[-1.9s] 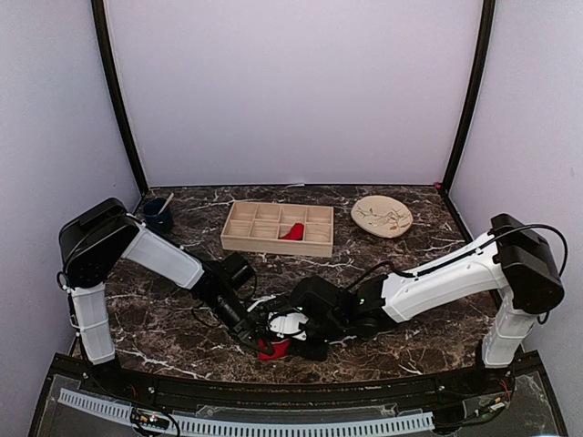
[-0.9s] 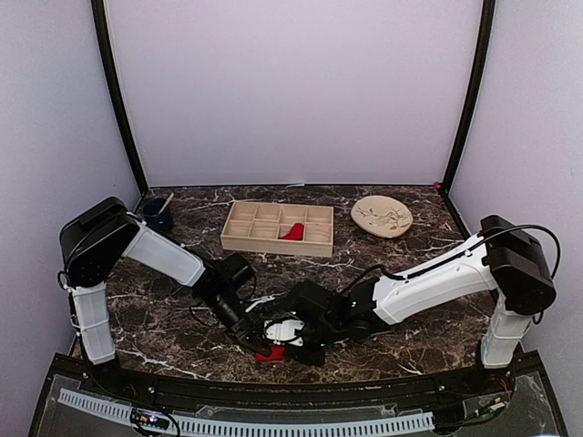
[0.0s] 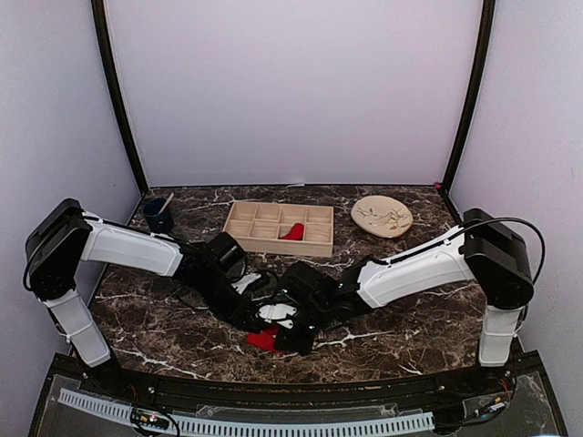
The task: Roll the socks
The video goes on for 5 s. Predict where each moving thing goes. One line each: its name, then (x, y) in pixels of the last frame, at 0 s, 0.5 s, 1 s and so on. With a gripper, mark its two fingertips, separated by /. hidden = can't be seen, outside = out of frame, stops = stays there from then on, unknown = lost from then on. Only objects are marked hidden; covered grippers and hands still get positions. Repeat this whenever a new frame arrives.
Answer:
red sock: (266, 339) (265, 334) (267, 335) (268, 338) (270, 341) (271, 341) (274, 341) (275, 338) (275, 339) (274, 346) (271, 350)
robot's left gripper: (249, 326)/(259, 329) (234, 305)/(245, 309) (244, 310)/(254, 319) (253, 326)/(261, 340) (259, 337)/(265, 355) (262, 335)/(267, 353) (267, 341)/(268, 345) (270, 342)/(271, 346) (273, 343)/(275, 346) (271, 350)/(272, 352) (271, 354)/(272, 355)
robot's right gripper: (276, 346)/(277, 345) (275, 343)/(276, 342) (278, 343)/(279, 342) (277, 345)/(278, 345) (275, 345)/(276, 345) (275, 345)/(276, 345) (278, 344)/(278, 343) (281, 342)/(285, 341) (295, 333)/(300, 332) (307, 325)/(312, 322) (301, 340)/(306, 327)

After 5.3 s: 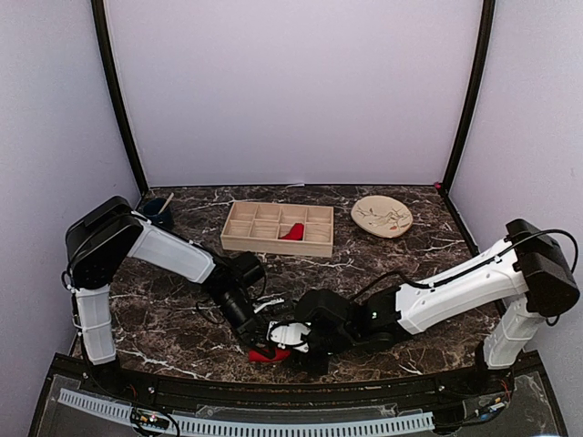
red sock: (270, 353) (269, 356) (268, 358) (266, 358) (261, 350) (260, 347) (266, 346) (281, 321) (292, 258) (298, 217) (307, 215)
robot's left gripper: (271, 356)/(272, 357) (270, 358)/(271, 358) (270, 359)/(271, 359) (268, 359)/(269, 359) (259, 348)/(264, 349) (239, 319)/(246, 322) (234, 278)/(245, 281) (219, 225)/(237, 226) (224, 226)/(242, 227) (225, 230)/(242, 230) (227, 232)/(244, 233)
robot's right gripper: (282, 365)/(285, 348) (280, 366)/(282, 348) (279, 365)/(280, 349) (276, 358)/(276, 353) (271, 354)/(271, 350) (270, 352)/(270, 348) (276, 350)/(277, 347) (291, 327)/(292, 324) (301, 267)/(303, 265) (306, 212)/(309, 211) (320, 220)/(322, 219)

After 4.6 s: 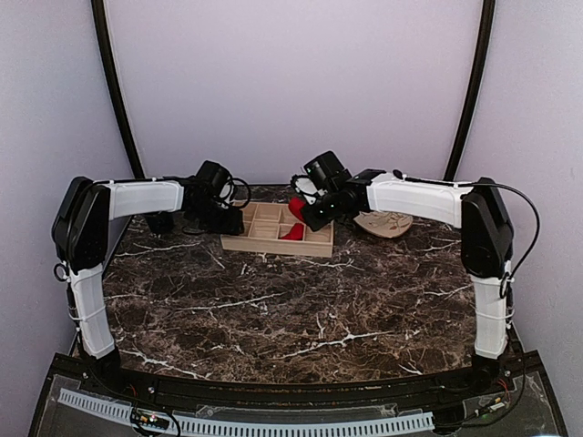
red sock: (300, 209) (309, 217) (316, 218) (312, 215) (313, 221) (314, 226) (314, 230) (315, 232) (318, 227) stops
robot's left gripper: (225, 230)/(242, 230) (227, 232)/(244, 232) (228, 232)/(245, 232) (229, 232)/(245, 233) (230, 232)/(246, 232) (232, 232)/(247, 232) (233, 232)/(248, 232) stops
robot's right gripper: (309, 216)/(312, 215) (321, 220)/(324, 219) (330, 226)/(332, 225) (328, 218)/(330, 216) (323, 230)/(325, 229) (331, 217)/(334, 215) (321, 230)/(323, 228) (319, 237)/(321, 235) (325, 234)/(328, 233) (322, 235)/(324, 234) (318, 238)/(331, 233)

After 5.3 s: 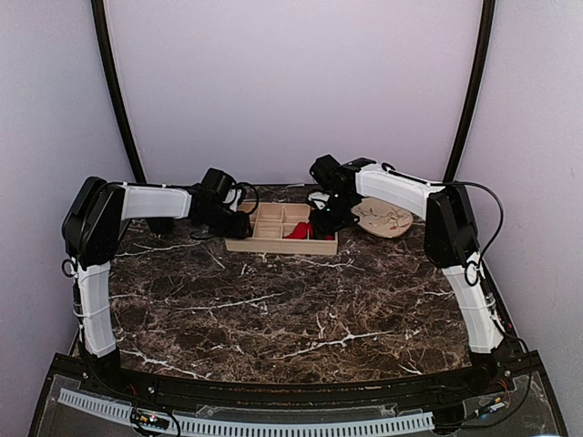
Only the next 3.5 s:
robot's left gripper: (238, 233)/(251, 233) (239, 233)/(251, 233) (239, 233)/(252, 233) (240, 233)/(252, 233) (241, 233)/(253, 233) (241, 232)/(253, 232) (240, 209)/(253, 211) (210, 202)/(225, 204)
robot's right gripper: (317, 238)/(331, 232) (319, 227)/(332, 222) (315, 222)/(323, 220) (315, 231)/(323, 228) (313, 237)/(322, 234) (313, 224)/(325, 220) (326, 211)/(340, 206) (350, 199)/(367, 195)

